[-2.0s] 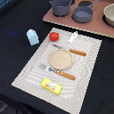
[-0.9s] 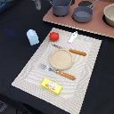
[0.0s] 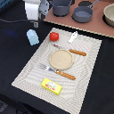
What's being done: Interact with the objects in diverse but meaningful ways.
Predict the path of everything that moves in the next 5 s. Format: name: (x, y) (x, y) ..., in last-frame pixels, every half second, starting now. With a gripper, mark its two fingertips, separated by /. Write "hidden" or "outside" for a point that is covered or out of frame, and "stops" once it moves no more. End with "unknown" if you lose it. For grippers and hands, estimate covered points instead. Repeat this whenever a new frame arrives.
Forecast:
light blue milk carton: (33, 37) (33, 37) (33, 37) (33, 37) (33, 37) (33, 37) (33, 37) (33, 37) (32, 37) (28, 34) (27, 40)
gripper: (37, 23)/(40, 13) (37, 28)/(36, 17) (37, 32)/(34, 21) (36, 34)/(31, 24) (34, 35)/(29, 26) (34, 37)/(29, 28) (34, 39)/(29, 30) (33, 36)/(30, 31) (32, 36)/(30, 30) (27, 32)/(25, 26) (24, 37)/(23, 31)

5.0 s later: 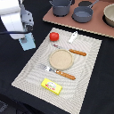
light blue milk carton: (27, 40) (25, 49) (27, 58) (28, 66) (30, 72) (31, 73) stops
gripper: (24, 37)/(23, 31) (22, 46)/(22, 39) (21, 60)/(22, 52) (22, 71)/(23, 62) (27, 73)/(28, 64) (30, 76)/(30, 62) (30, 69)/(29, 54) (35, 57)/(33, 42) (48, 44)/(43, 31) (56, 37)/(49, 25) (59, 36)/(53, 24)

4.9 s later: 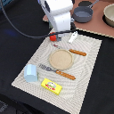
red tomato: (54, 37) (54, 37) (54, 37) (54, 37) (54, 37) (54, 37) (54, 37) (54, 37) (54, 37) (58, 31) (62, 30)
gripper: (58, 36)/(52, 25) (62, 31)/(57, 20) (64, 27)/(60, 17) (57, 32)/(56, 21) (55, 34)/(55, 23) (56, 37)/(58, 26) (55, 39)/(58, 29) (55, 39)/(57, 31) (55, 38)/(57, 32) (60, 33)/(63, 28) (62, 29)/(66, 23)

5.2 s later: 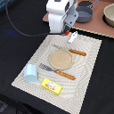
red tomato: (64, 31) (64, 41) (63, 51) (63, 58) (64, 60) (63, 61) (61, 61) (62, 60) (63, 58) (63, 58) (61, 61)
gripper: (63, 32)/(67, 26) (66, 43)/(71, 37) (64, 55)/(70, 48) (62, 59)/(67, 52) (63, 59)/(72, 49) (71, 47)/(81, 35) (79, 35)/(86, 24) (81, 35)/(79, 23) (79, 36)/(72, 26) (80, 33)/(71, 24) (81, 34)/(71, 25)

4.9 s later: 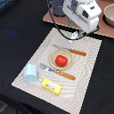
white toy fish: (73, 37) (73, 37) (73, 37) (73, 37) (72, 36) (73, 35) (75, 33) (77, 33) (79, 28) (87, 9) (90, 1)
gripper: (81, 33)/(71, 24) (79, 37)/(70, 28) (78, 37)/(68, 29) (79, 37)/(68, 30) (76, 35)/(71, 32) (76, 34)/(72, 32) (80, 31)/(75, 29) (79, 34)/(74, 31) (85, 27)/(79, 25) (93, 3)/(87, 2) outside

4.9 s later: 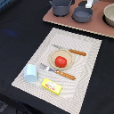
white toy fish: (90, 1) (89, 1) (87, 1) (85, 6) (82, 14) (82, 14) (82, 14) (82, 14) (82, 14) hidden hidden
gripper: outside outside outside (90, 2)/(84, 1) (91, 3)/(83, 1) outside outside (99, 4)/(82, 0) (91, 21)/(79, 12) (83, 34)/(79, 23) (76, 44)/(78, 32)

